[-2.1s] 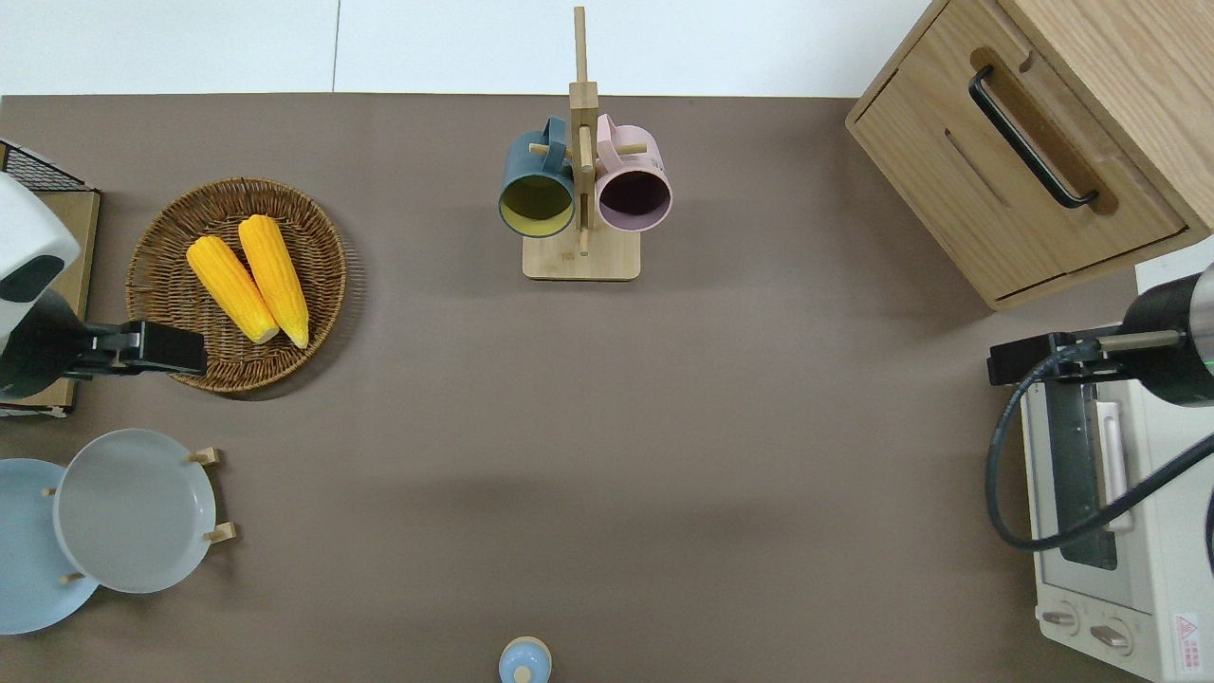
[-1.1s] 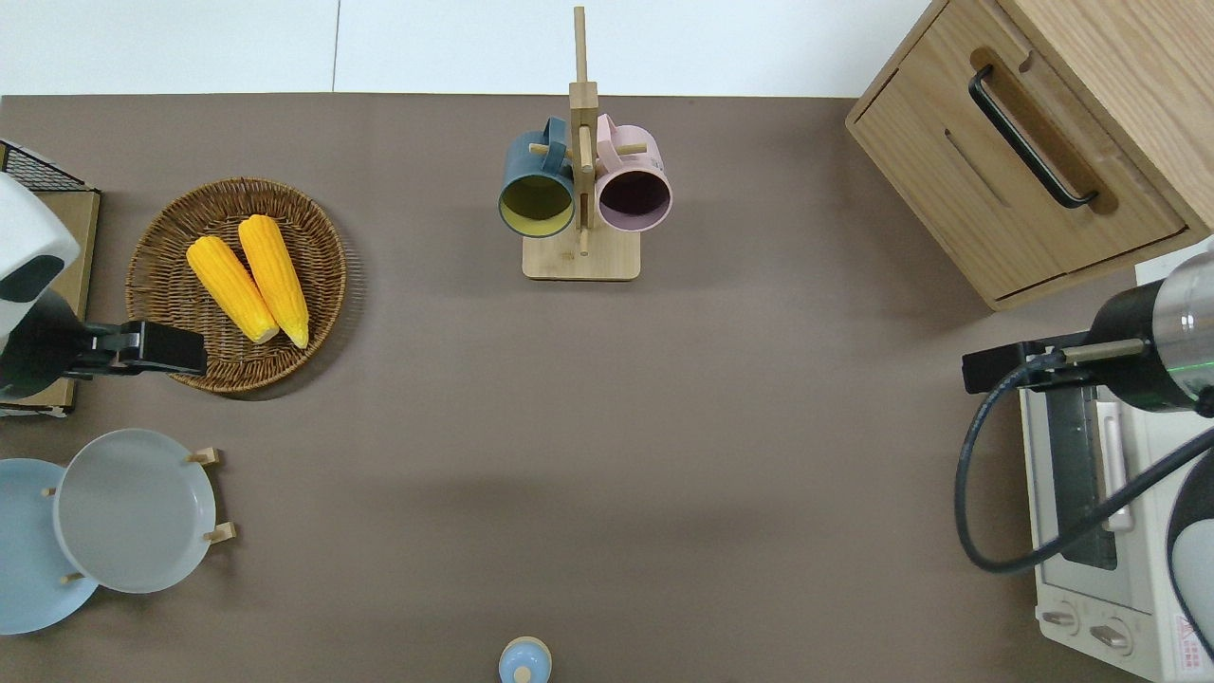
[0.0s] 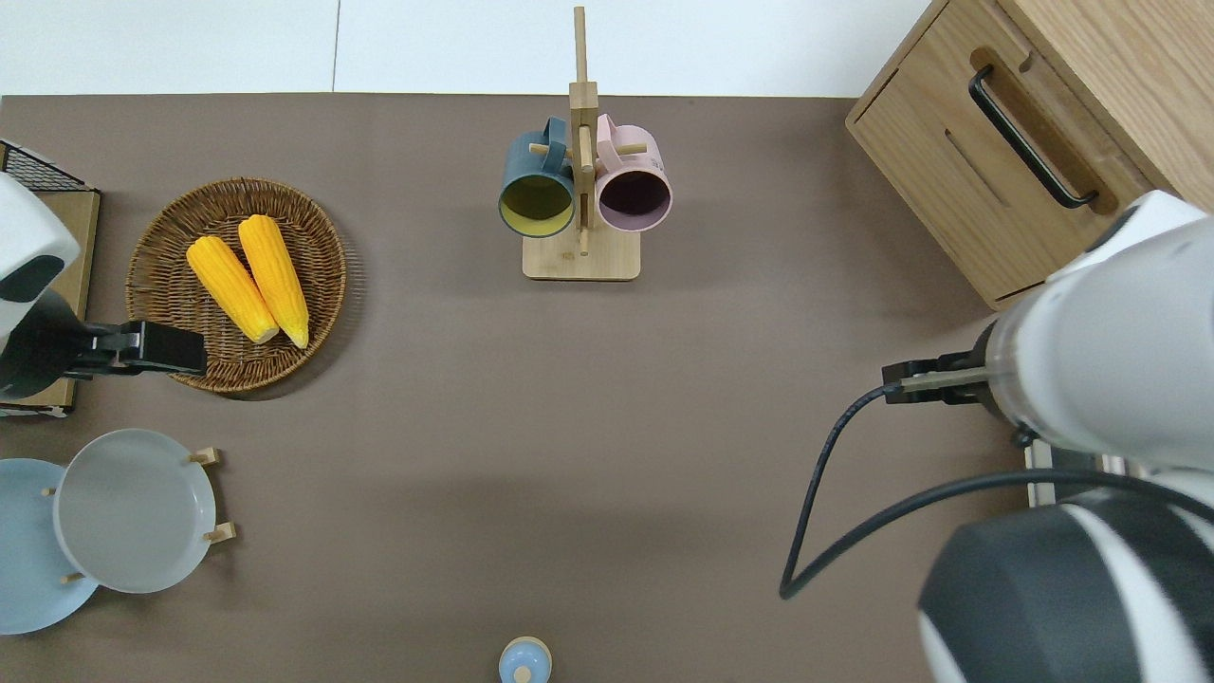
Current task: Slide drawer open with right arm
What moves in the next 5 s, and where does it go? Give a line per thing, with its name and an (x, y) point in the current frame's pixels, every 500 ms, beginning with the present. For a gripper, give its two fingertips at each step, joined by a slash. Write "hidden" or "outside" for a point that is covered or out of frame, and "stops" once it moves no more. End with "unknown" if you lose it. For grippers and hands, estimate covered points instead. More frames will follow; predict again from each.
right gripper: (884, 376)/(888, 393) (989, 300)/(983, 313) (909, 249)/(901, 260) (941, 200)/(933, 212) (973, 152)/(966, 163) (998, 123)/(990, 135) (1017, 106)/(1007, 120) (1030, 98)/(1020, 111) (1039, 93)/(1030, 106) (1022, 106)/(1014, 118) (1003, 120)/(996, 132)

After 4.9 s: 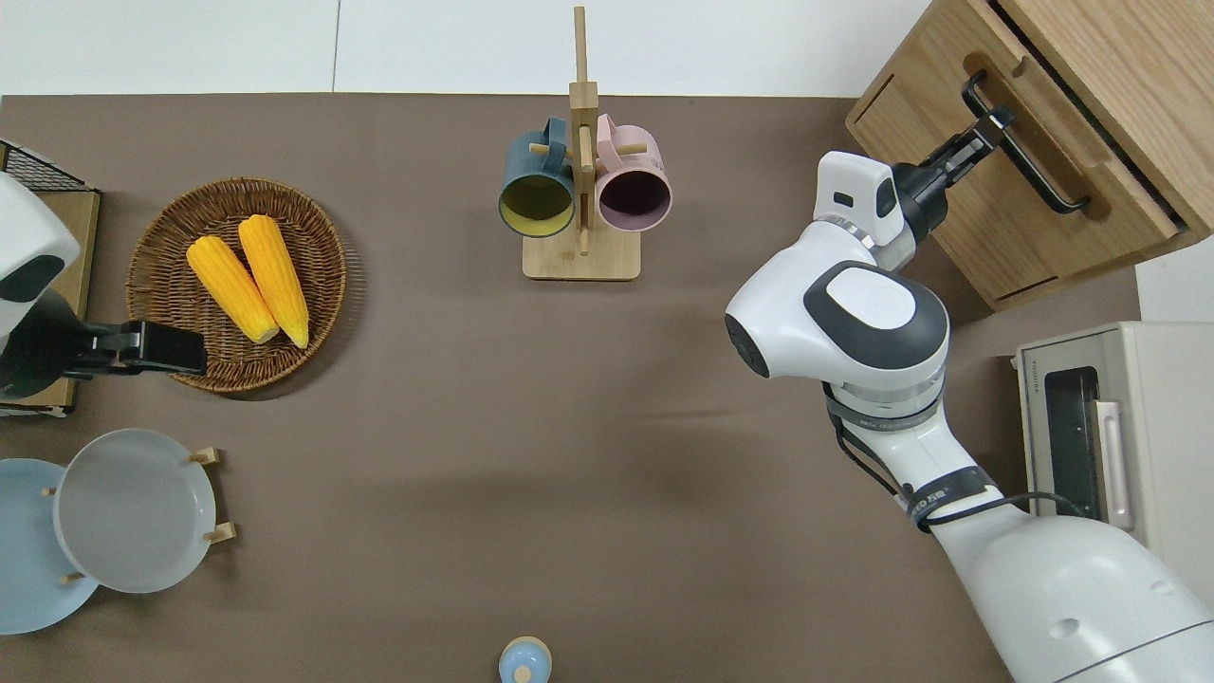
wooden drawer with black handle: (1104, 97) (1077, 115) (1041, 141) (1022, 155) (990, 181) (958, 206) (941, 218) stops
small green carton: hidden (1067, 150) (1026, 179) (1006, 194) (972, 222) (938, 250) (921, 264) stops
right gripper: (1007, 118)/(1000, 129) (973, 141)/(966, 152) (929, 172)/(921, 182) (907, 187)/(899, 198) (869, 220)/(861, 231) (831, 254)/(824, 264) (815, 276)/(807, 286) (817, 289)/(810, 301) (825, 288)/(816, 300) (781, 329)/(773, 341) (811, 338)/(804, 350)

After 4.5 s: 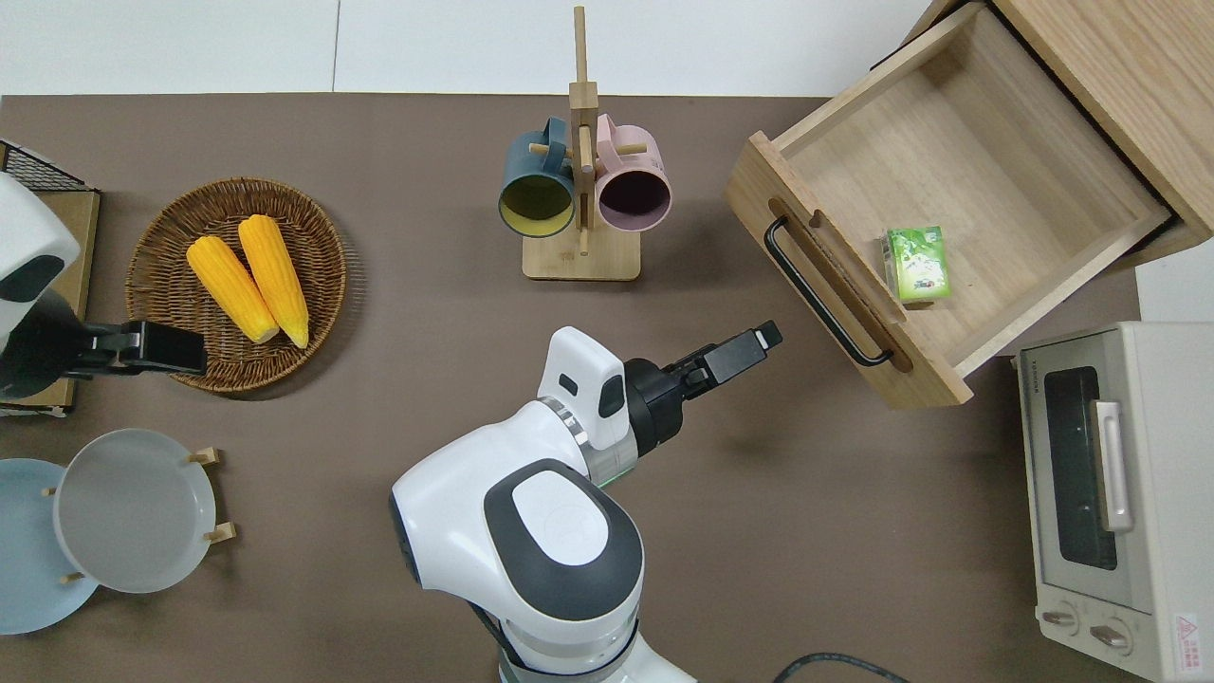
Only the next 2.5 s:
right gripper: (778, 332)/(770, 343) (813, 338)/(807, 351) (851, 346)/(846, 359) (905, 364)/(902, 378) (958, 381)/(958, 398) (986, 391)/(988, 408)

